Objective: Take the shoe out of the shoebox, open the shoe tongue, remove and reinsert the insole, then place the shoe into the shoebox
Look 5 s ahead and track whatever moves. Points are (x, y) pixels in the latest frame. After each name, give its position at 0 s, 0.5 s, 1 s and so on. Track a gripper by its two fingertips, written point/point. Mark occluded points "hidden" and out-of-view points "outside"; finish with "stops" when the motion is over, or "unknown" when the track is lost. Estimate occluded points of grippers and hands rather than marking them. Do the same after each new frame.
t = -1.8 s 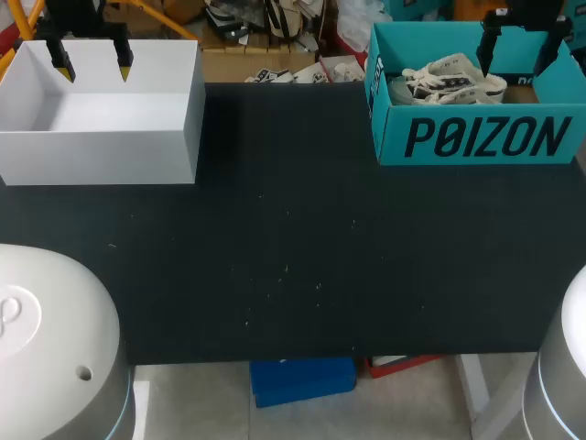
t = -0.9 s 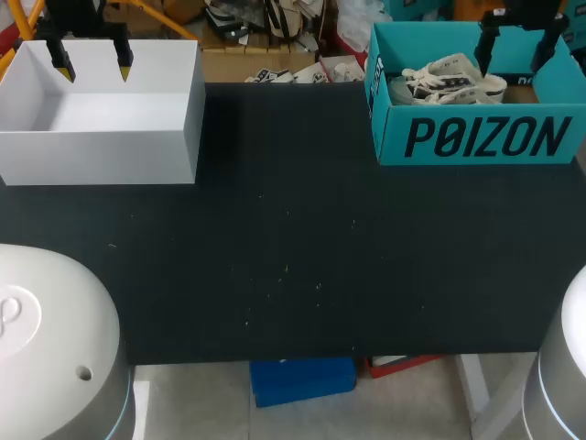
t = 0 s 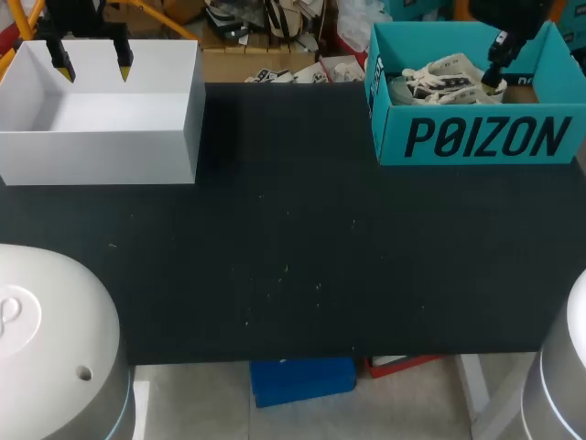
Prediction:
black and white canvas sneaker: (464, 113) (464, 113) (464, 113) (464, 113) (464, 113) (464, 113) (464, 113) (466, 104) (468, 94) (467, 75) (451, 47)
robot's right gripper: (487, 91)/(508, 60) (495, 83)/(493, 50) (488, 79)/(481, 49) (472, 80)/(468, 65) (474, 90)/(471, 78) (471, 99)/(468, 91) (460, 112)/(457, 105) (455, 116)/(454, 115) (458, 96)/(458, 96) (466, 61)/(465, 61) (445, 32)/(445, 32)

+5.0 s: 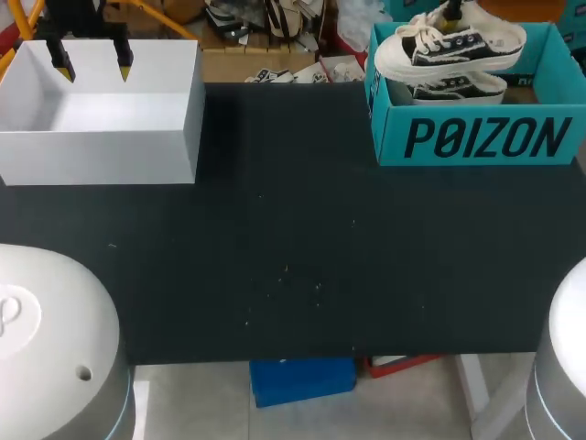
black and white canvas sneaker: (451, 47) (400, 51) (322, 107) (276, 158) (263, 197) (260, 221) (263, 232) stops
robot's right gripper: (445, 32)/(445, 32) (394, 36)/(394, 35) (314, 92)/(314, 91) (270, 143)/(270, 143) (260, 183)/(260, 183) (259, 208)/(258, 208) (261, 215)/(261, 213) (258, 194)/(260, 170) (264, 177)/(266, 143) (285, 182)/(284, 145) (287, 183)/(285, 146)

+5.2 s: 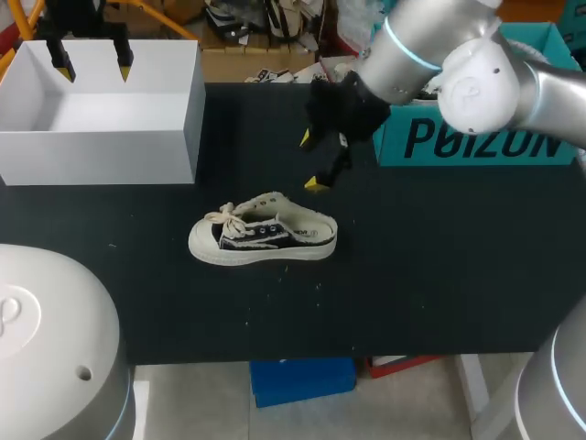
robot's left gripper: (75, 78)/(122, 78) (75, 78)/(122, 78) (75, 78)/(122, 78) (75, 78)/(122, 78) (75, 78)/(122, 78) (75, 78)/(122, 78) (75, 78)/(122, 78) (75, 78)/(122, 78) (75, 78)/(122, 78) (75, 78)/(122, 78) (114, 96)/(163, 97)
robot's right gripper: (307, 188)/(304, 152) (347, 201)/(342, 165) (347, 202)/(343, 165) (344, 208)/(340, 171) (333, 222)/(332, 186) (325, 237)/(324, 202) (318, 249)/(319, 214) (312, 254)/(315, 220) (308, 257)/(311, 223) stops

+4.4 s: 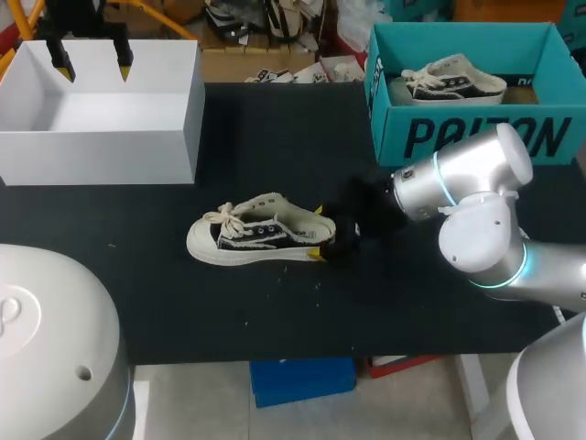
robot's left gripper: (75, 78)/(122, 78) (105, 88)/(154, 88) (125, 111)/(176, 113) (148, 124)/(199, 126) (194, 158)/(243, 166) (222, 190)/(270, 203) (240, 207)/(285, 219) (244, 212)/(288, 223) (241, 217)/(284, 230) (252, 223)/(268, 229) (265, 218)/(266, 218)

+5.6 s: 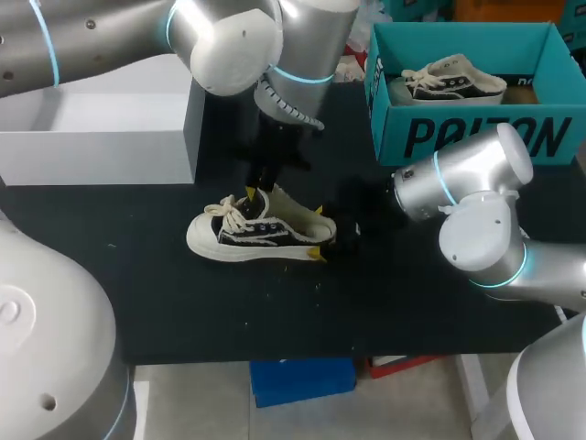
robot's left gripper: (257, 197)/(258, 198) (234, 196)/(235, 197) (219, 202)/(220, 202) (209, 206)/(210, 206) (203, 210)/(204, 210) (200, 188)/(227, 192) (218, 173)/(233, 182) (243, 178)/(243, 178) (247, 165)/(247, 165) (257, 167)/(257, 167) (256, 167)/(256, 167)

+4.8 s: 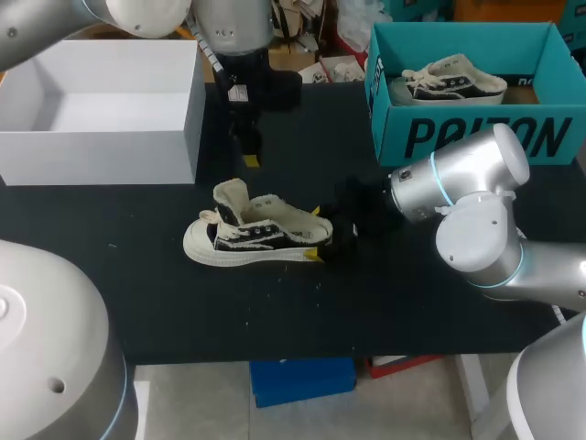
robot's left gripper: (256, 167)/(256, 167) (264, 171)/(264, 171) (273, 180)/(273, 180) (275, 206)/(275, 206) (275, 228)/(275, 228) (272, 247)/(272, 247) (274, 254)/(274, 254) (275, 250)/(274, 257) (271, 246)/(269, 259) (264, 239)/(261, 255) (262, 226)/(261, 244)

